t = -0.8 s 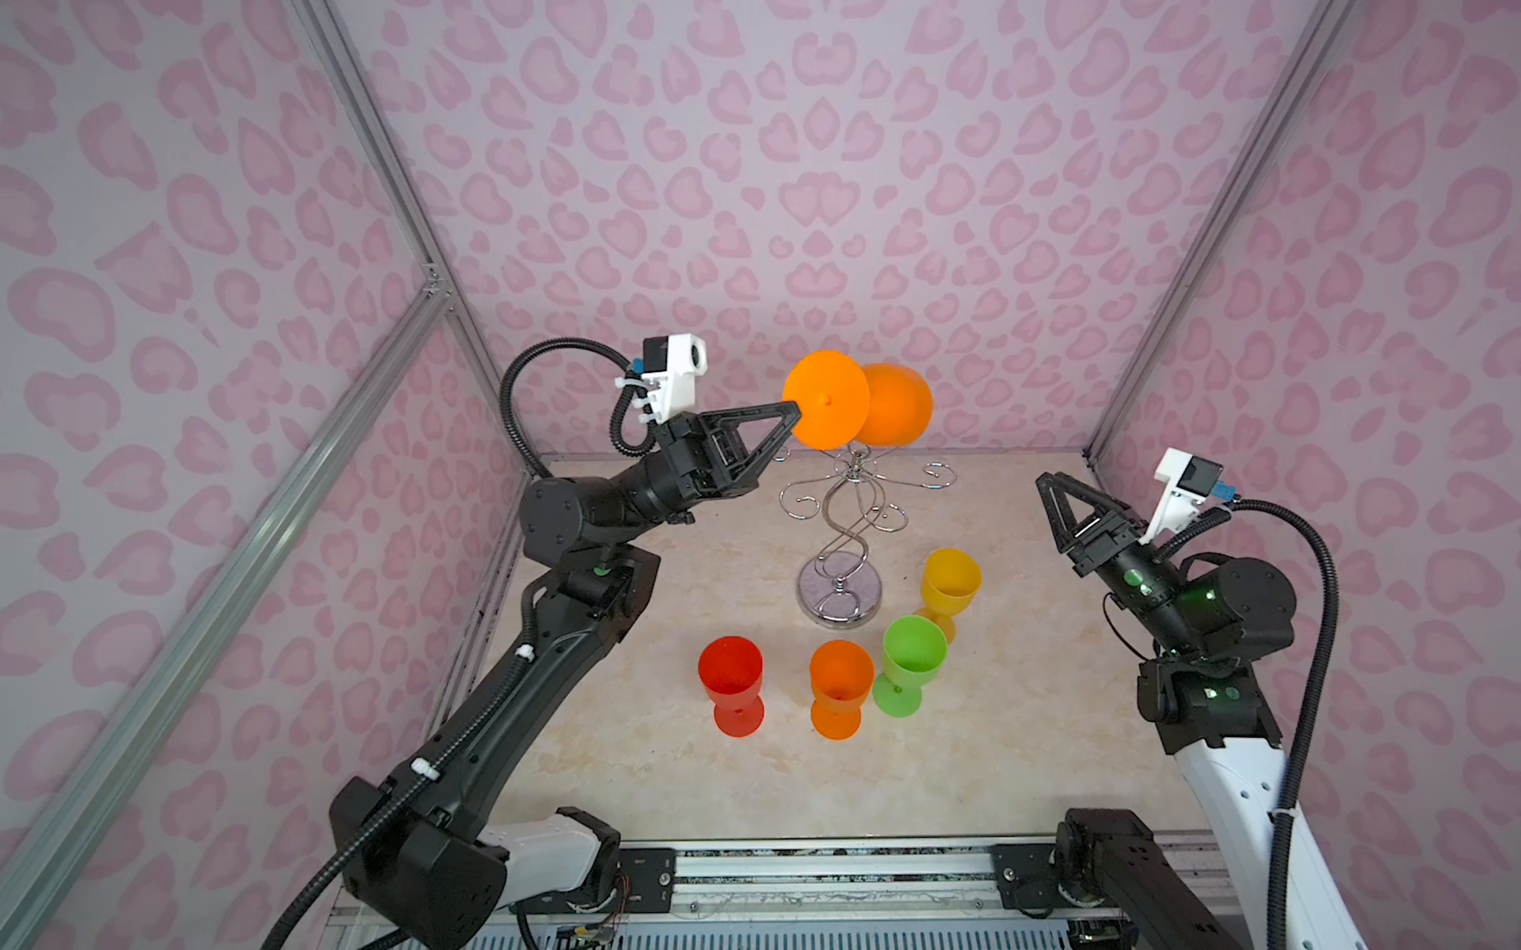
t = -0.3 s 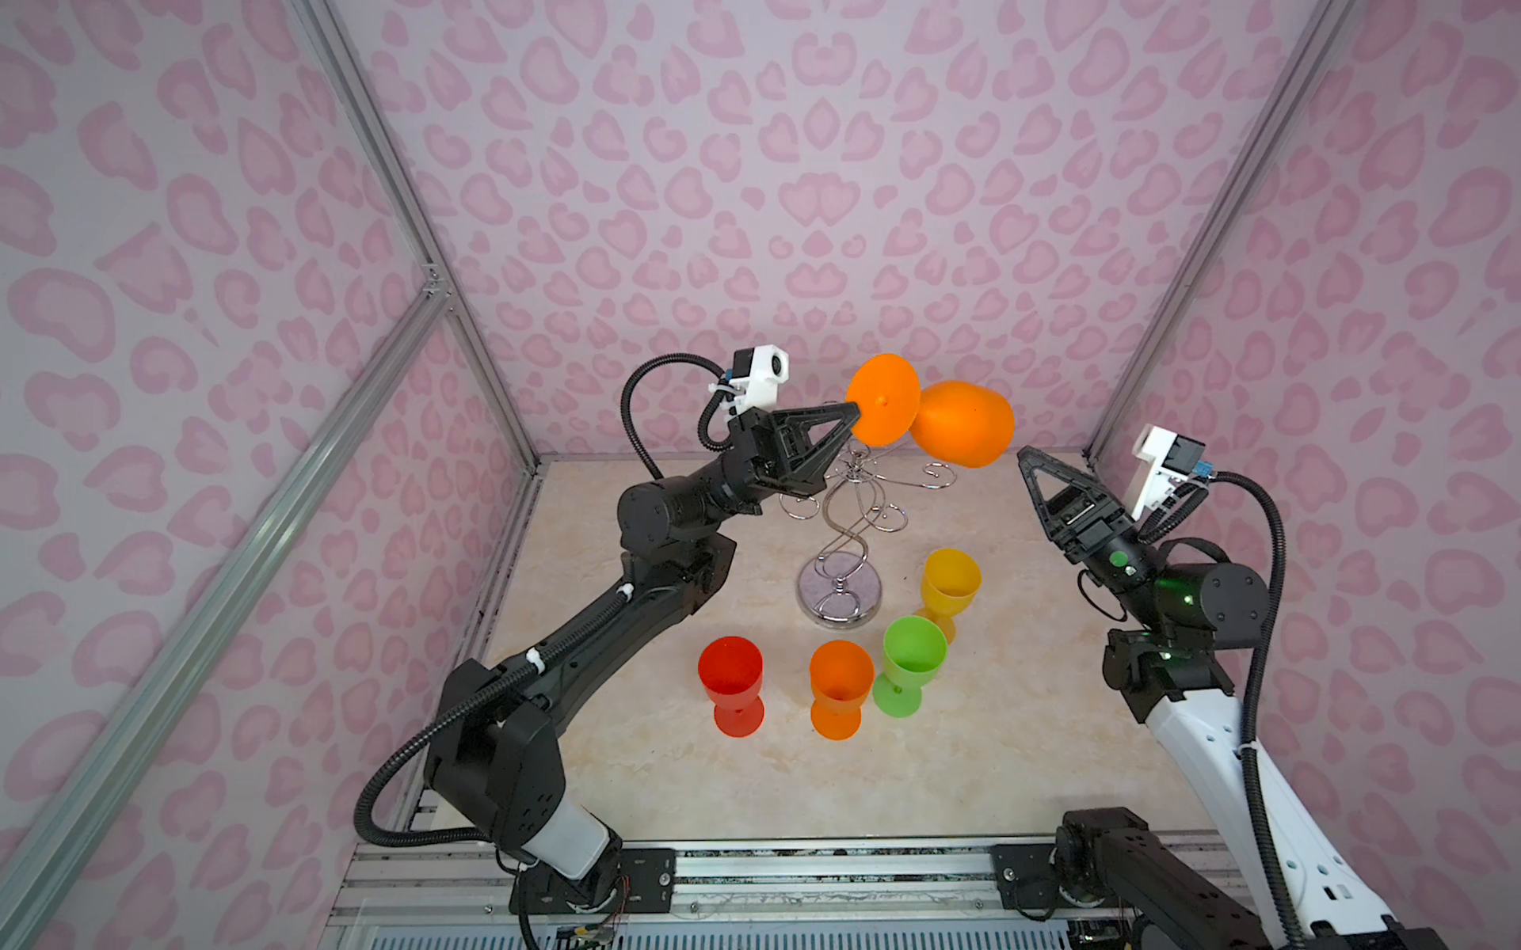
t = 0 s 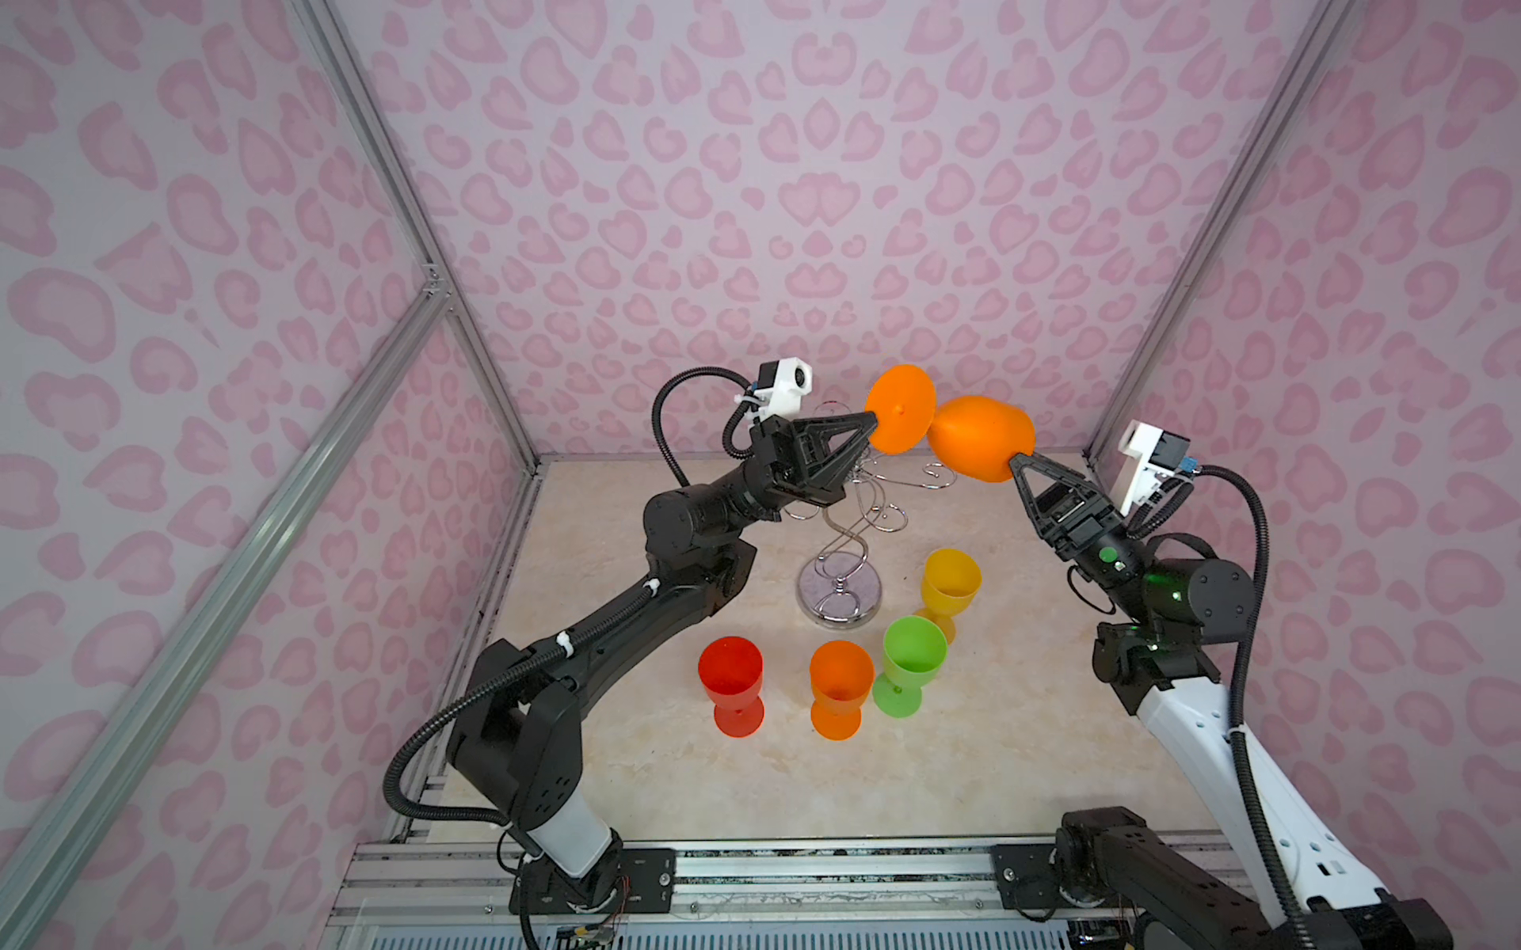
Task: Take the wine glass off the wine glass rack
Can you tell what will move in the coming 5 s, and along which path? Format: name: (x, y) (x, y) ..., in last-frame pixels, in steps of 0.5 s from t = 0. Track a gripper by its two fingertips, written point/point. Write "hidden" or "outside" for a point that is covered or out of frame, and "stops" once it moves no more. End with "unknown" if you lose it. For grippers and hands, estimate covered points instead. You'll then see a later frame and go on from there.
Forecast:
orange wine glass: (958, 427) (966, 433) (979, 442) (1027, 411) (1089, 473) (1043, 518) (999, 552) (991, 546) (985, 541) (978, 535) (972, 530)
robot's left gripper: (876, 421)/(874, 420) (881, 423)/(879, 422) (880, 411)/(873, 406) (901, 433)/(866, 414) (894, 445)/(866, 440) (870, 455)/(848, 455) (852, 464)/(837, 470) (845, 469)/(833, 479) (840, 478)/(831, 490) (836, 487)/(830, 502) (833, 494)/(829, 510)
robot's right gripper: (1016, 456)/(1011, 449) (1011, 459)/(1005, 452) (1022, 469)/(1021, 468) (1060, 438)/(1060, 437) (1092, 467)/(1093, 467) (1030, 524)/(1031, 524) (983, 536)/(984, 536) (971, 537)/(972, 537) (967, 536)/(968, 536) (960, 535)/(967, 535) (961, 525)/(973, 525)

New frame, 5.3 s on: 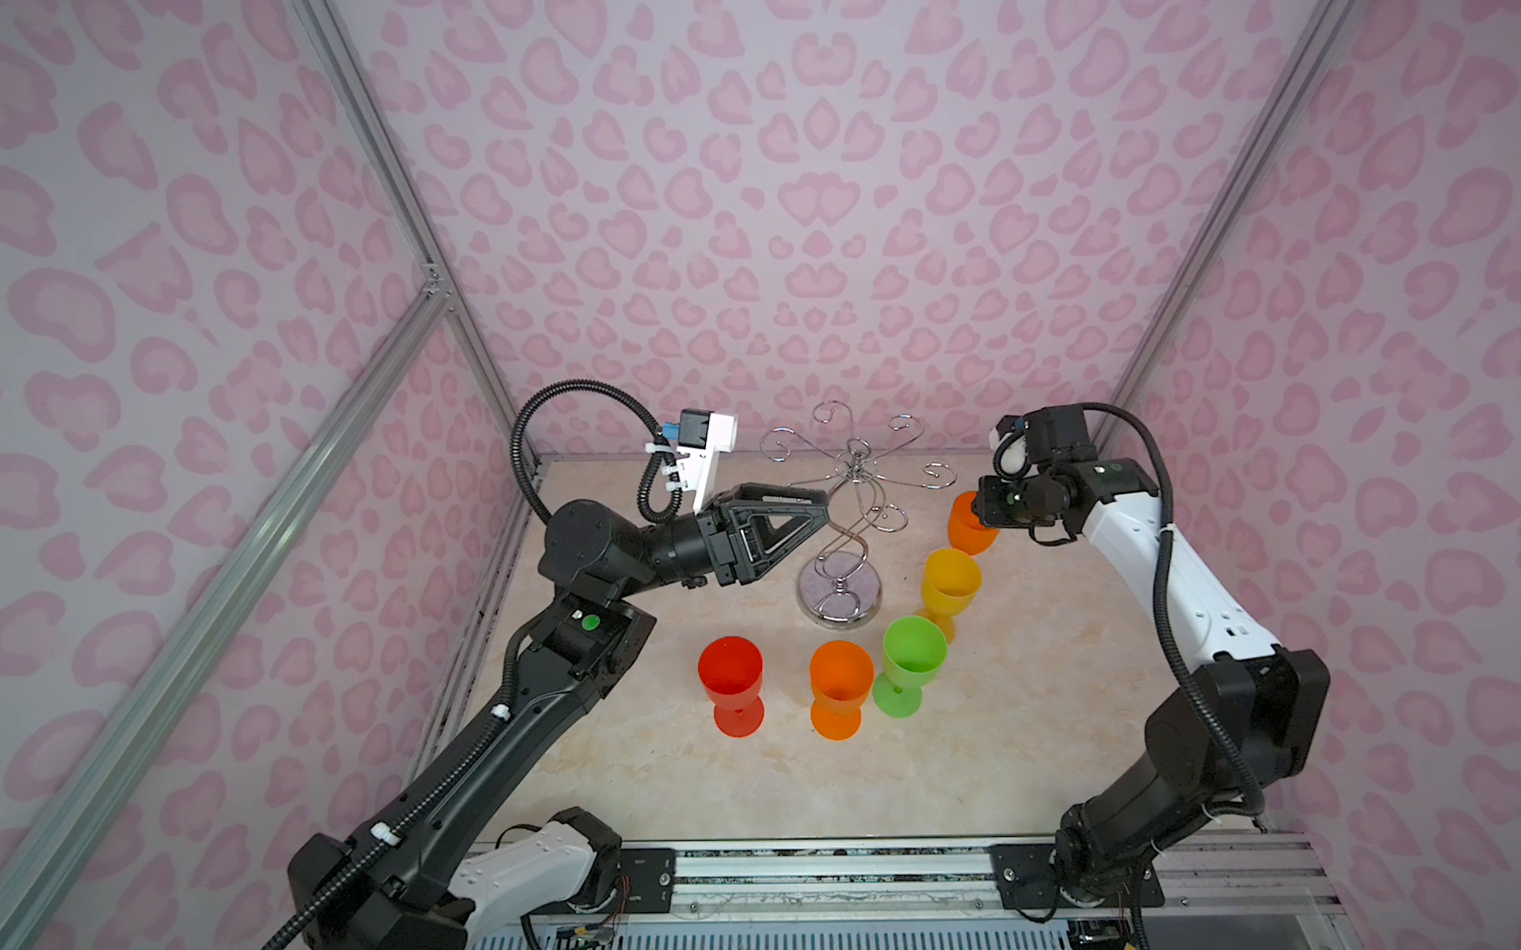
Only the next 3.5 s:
robot's left gripper: (825, 497)/(824, 513) (693, 487)/(728, 496) (572, 561)/(626, 546) (552, 597)/(603, 578) (564, 588)/(619, 573) stops
robot's right gripper: (973, 508)/(987, 508) (1055, 508)/(1082, 512) (1043, 552)/(1106, 569) (1041, 560)/(1104, 582) (1026, 578)/(1087, 597) (1012, 591)/(1073, 603) (1019, 575)/(1081, 589) unknown

